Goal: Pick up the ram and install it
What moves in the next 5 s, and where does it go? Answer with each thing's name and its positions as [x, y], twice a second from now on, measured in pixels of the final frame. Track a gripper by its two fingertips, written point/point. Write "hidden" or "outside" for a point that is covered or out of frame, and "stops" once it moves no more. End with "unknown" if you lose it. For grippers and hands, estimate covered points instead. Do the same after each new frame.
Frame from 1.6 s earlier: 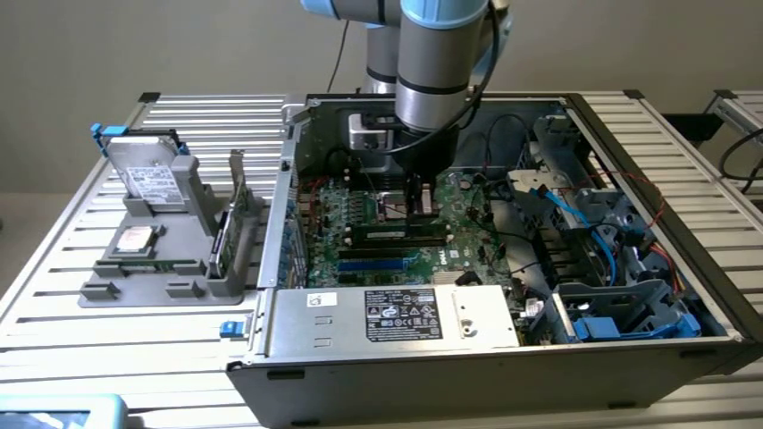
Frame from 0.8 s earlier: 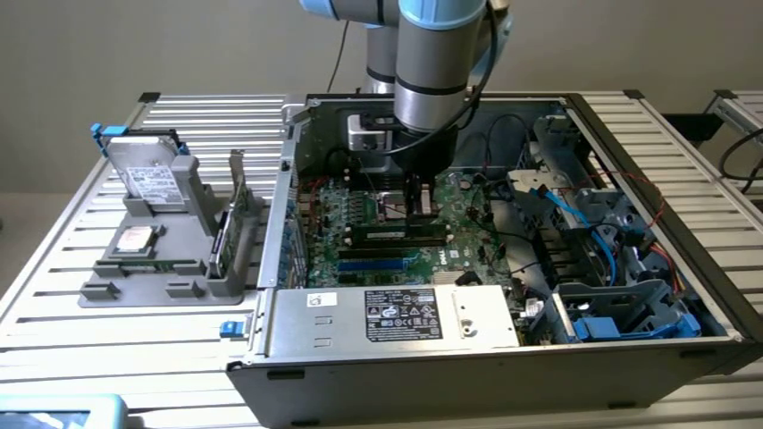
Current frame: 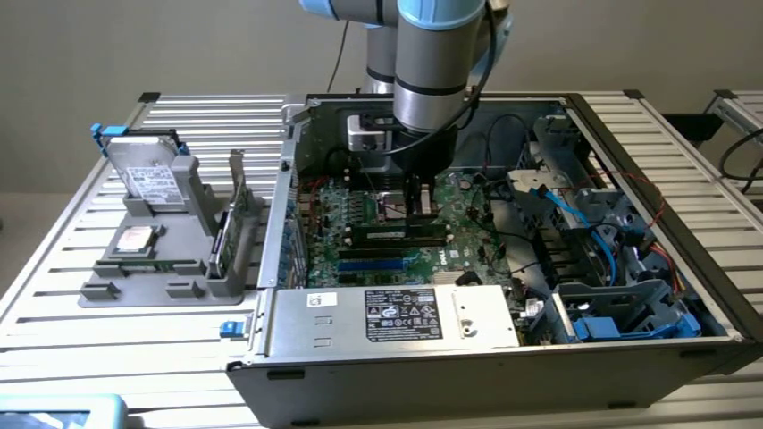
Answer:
gripper: [412, 232]/[412, 234] [411, 232]/[412, 234] [411, 232]/[411, 234] [410, 232]/[411, 234] [411, 232]/[412, 234] [411, 232]/[412, 234] [411, 230]/[412, 236] [412, 228]/[413, 234] [416, 225]/[417, 231] [421, 220]/[422, 226] [423, 218]/[424, 224]

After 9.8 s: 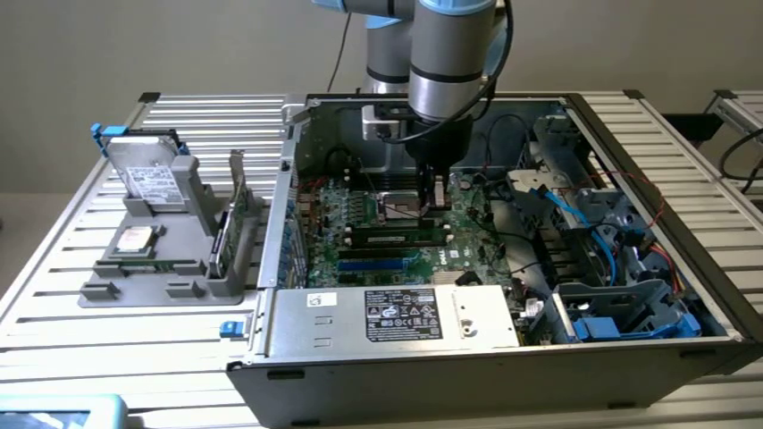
gripper: [425, 228]/[425, 228] [425, 228]/[425, 228] [424, 228]/[424, 229] [424, 229]/[424, 230] [424, 230]/[424, 230] [424, 231]/[424, 231] [424, 231]/[424, 231] [420, 227]/[420, 228] [409, 228]/[409, 228] [398, 228]/[398, 228] [393, 228]/[393, 229]

